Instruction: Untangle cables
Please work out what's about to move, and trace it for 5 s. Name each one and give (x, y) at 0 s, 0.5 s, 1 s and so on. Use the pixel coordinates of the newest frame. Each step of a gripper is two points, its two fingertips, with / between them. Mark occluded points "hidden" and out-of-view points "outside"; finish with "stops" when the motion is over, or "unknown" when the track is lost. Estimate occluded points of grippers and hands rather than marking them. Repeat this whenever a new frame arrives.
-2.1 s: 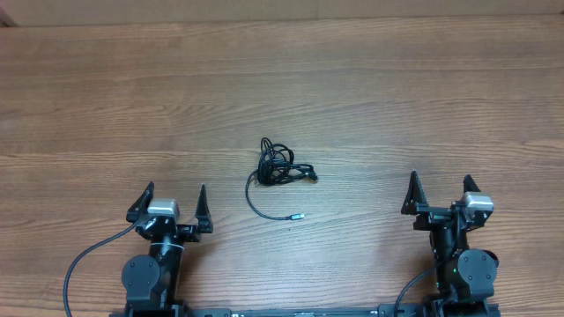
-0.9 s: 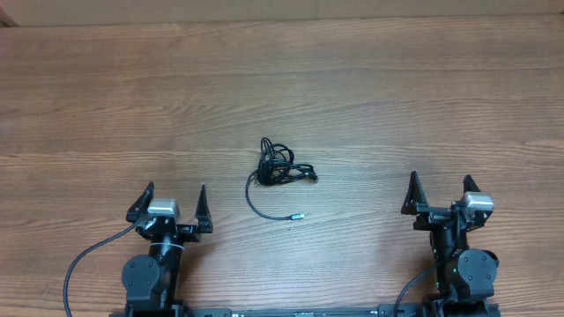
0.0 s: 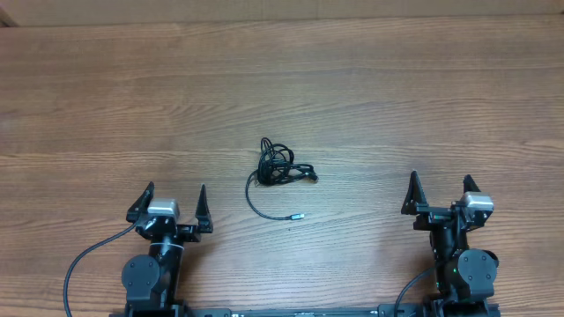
black USB cable with dark plugs: (280, 166) (280, 166) (280, 166) (280, 166) (280, 166) (280, 166) (280, 166) (280, 166) (282, 166) (302, 155) (317, 155)
black cable with silver plugs: (277, 180) (277, 180) (277, 180) (277, 180) (277, 180) (277, 180) (277, 180) (277, 180) (278, 179) (300, 168) (314, 169)
short thin black cable: (282, 165) (282, 165) (282, 165) (282, 165) (282, 165) (282, 165) (282, 165) (282, 165) (283, 164) (304, 153) (319, 153)
robot's left gripper: (155, 184)/(202, 187) (156, 185)/(203, 186) (161, 188)/(206, 189) (159, 164)/(205, 163) (163, 163)/(208, 157) (164, 149)/(207, 139) (195, 127)/(238, 126) (231, 132)/(267, 137) (262, 154)/(275, 157) (293, 140)/(293, 140) (312, 141)/(312, 141)
robot's right gripper: (417, 174)/(465, 177) (413, 174)/(460, 176) (409, 182)/(454, 185) (410, 176)/(457, 181) (410, 168)/(458, 174) (403, 167)/(450, 172) (403, 168)/(450, 173) (403, 168)/(450, 173) (403, 169)/(450, 174) (384, 166)/(427, 167) (349, 181)/(377, 165)

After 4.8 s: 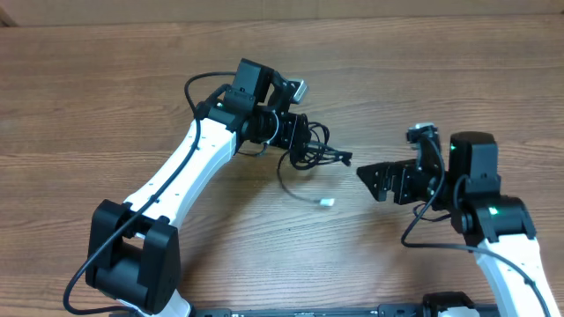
black USB cable with dark plugs: (313, 149) (322, 161) (328, 164) (330, 165) (331, 166) (331, 167) (326, 164) (314, 152) (339, 154) (356, 158) (336, 154)
black cable with silver plugs: (311, 163) (317, 176) (325, 181) (327, 182) (328, 182) (334, 183) (337, 182) (334, 179) (351, 183) (363, 188) (352, 181)
short thin black cable: (316, 147) (324, 159) (331, 163) (333, 163) (333, 164) (332, 166) (326, 162) (314, 150) (340, 151) (357, 155) (336, 150)
robot's left gripper: (309, 136)/(309, 136) (318, 147)/(318, 147) (327, 155)/(328, 155) (330, 156)/(330, 156) (330, 156)/(330, 156) (329, 156)/(329, 156) (306, 157)/(306, 157) (306, 147)/(307, 147) (341, 146)/(341, 146) (362, 154)/(362, 154) (318, 144)/(318, 144)
robot's right gripper: (361, 172)/(393, 165) (343, 189)/(367, 165) (344, 187)/(367, 163) (349, 182)/(362, 168) (351, 175)/(360, 165) (356, 173)/(356, 173) (410, 165)/(410, 165) (376, 164)/(405, 168) (356, 171)/(374, 170) (368, 168)/(368, 168) (395, 187)/(395, 187)

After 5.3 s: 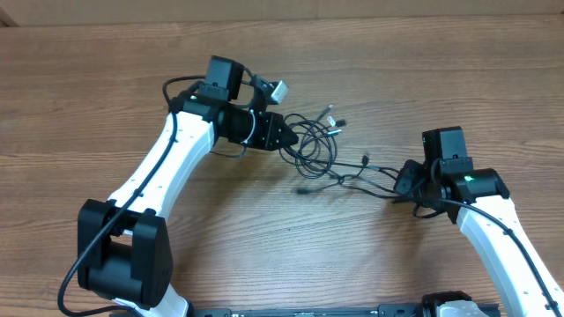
black USB cable with dark plugs: (314, 144) (307, 139) (294, 127) (256, 87) (303, 127) (319, 134) (331, 136) (334, 143) (326, 150) (319, 151) (317, 153)
black cable with silver plugs: (339, 168) (338, 172) (325, 167) (264, 129) (297, 157) (311, 164) (321, 165) (326, 166) (325, 166) (319, 169) (316, 170)
short thin black cable: (314, 140) (308, 134) (297, 121) (259, 81) (307, 118) (323, 125) (334, 126) (338, 135) (334, 147) (328, 151) (325, 155)
robot's left gripper: (296, 140)/(296, 140) (291, 138)/(291, 138) (285, 121)/(285, 121) (250, 91)/(251, 91) (300, 120)/(300, 120) (318, 121)/(318, 121) (322, 121)/(322, 121) (329, 122)/(330, 122) (309, 124)/(309, 124) (302, 130)/(302, 130) (314, 127)/(314, 127)
robot's right gripper: (405, 185)/(408, 186) (406, 181)/(421, 189) (410, 184)/(429, 193) (411, 176)/(442, 192) (345, 153)/(367, 150) (339, 149)/(356, 141) (342, 147)/(351, 143) (349, 157)/(349, 157) (409, 173)/(412, 174) (366, 152)/(384, 155) (344, 135)/(371, 128)

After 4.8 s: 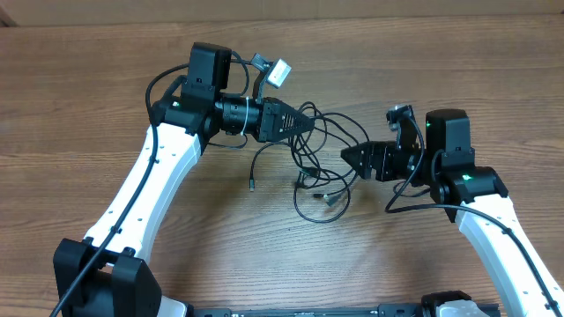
black USB cable with dark plugs: (316, 151) (318, 154) (317, 156) (314, 159) (316, 159) (314, 164) (311, 167) (305, 162) (281, 145) (262, 129) (208, 103)
black cable with silver plugs: (315, 170) (317, 171) (317, 174) (314, 176) (315, 177) (316, 183) (318, 188) (315, 188) (316, 180) (316, 179) (304, 172)
short thin black cable: (325, 154) (324, 157) (322, 158) (319, 161) (320, 163) (317, 170) (316, 173) (312, 171) (314, 164) (316, 159) (295, 150)
robot's left gripper: (313, 125)/(313, 125) (315, 128)/(315, 128) (315, 130)/(315, 130) (314, 129)/(314, 129) (319, 133)/(319, 133) (321, 135)/(321, 135) (312, 133)/(313, 133) (295, 132)/(295, 132) (225, 111)/(225, 111) (194, 80)/(194, 80) (125, 23)/(125, 23)
robot's right gripper: (344, 151)/(368, 147) (346, 144)/(371, 137) (352, 144)/(389, 129) (335, 189)/(354, 161) (332, 184)/(344, 153) (337, 170)/(339, 166) (344, 170)/(344, 170) (346, 171)/(346, 171) (386, 166)/(386, 166) (392, 166)/(392, 166) (398, 171)/(402, 172)

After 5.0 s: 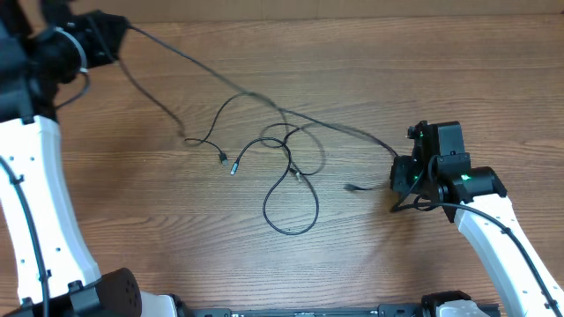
black USB cable with dark plugs: (208, 103) (194, 117) (179, 130) (162, 144) (153, 153) (144, 162) (140, 168) stops
black cable with silver plugs: (304, 172) (297, 168) (290, 165) (284, 162) (278, 161) (271, 160) stops
short thin black cable: (295, 150) (276, 149) (257, 148) (242, 148) (231, 151) (220, 153) stops
robot's left gripper: (125, 23)/(125, 23) (82, 29)/(82, 29) (116, 37)/(116, 37) (54, 91)/(54, 91) outside outside (15, 144)/(43, 107) (114, 127)/(156, 107) (163, 120)/(208, 118) (169, 161)/(210, 157) (172, 164)/(206, 156)
robot's right gripper: (398, 171)/(402, 172) (405, 173)/(412, 174) (404, 173)/(413, 174) (404, 173)/(413, 174) (404, 173)/(413, 174) (404, 174)/(413, 176) (404, 174)/(413, 176) (383, 171)/(412, 176) (376, 171)/(406, 177) stops

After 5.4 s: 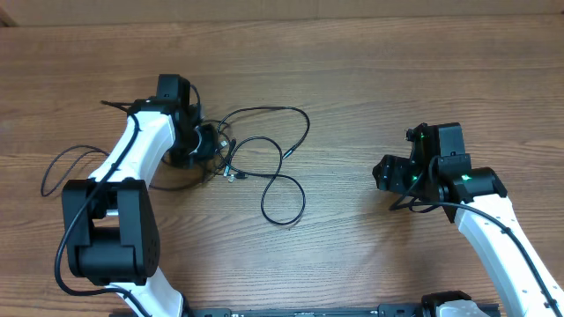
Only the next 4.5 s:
black USB cable with dark plugs: (137, 169) (162, 151) (170, 154) (172, 159) (172, 159) (172, 159) (172, 159) (172, 159) (165, 154) (139, 150)
black cable with silver plugs: (269, 159) (294, 160) (316, 167) (329, 172) stops
short thin black cable: (216, 154) (264, 131) (297, 135) (316, 143) (316, 143) (316, 143) (316, 143) (316, 143) (300, 141) (296, 143)
robot's left gripper: (214, 155)/(214, 155) (307, 101)/(307, 101) (309, 120)/(334, 133) (265, 133)/(298, 145) (262, 158)/(283, 176) (262, 163)/(282, 181) (268, 167)/(286, 185) (275, 180)/(281, 185) (258, 151)/(258, 151) (186, 105)/(186, 105)

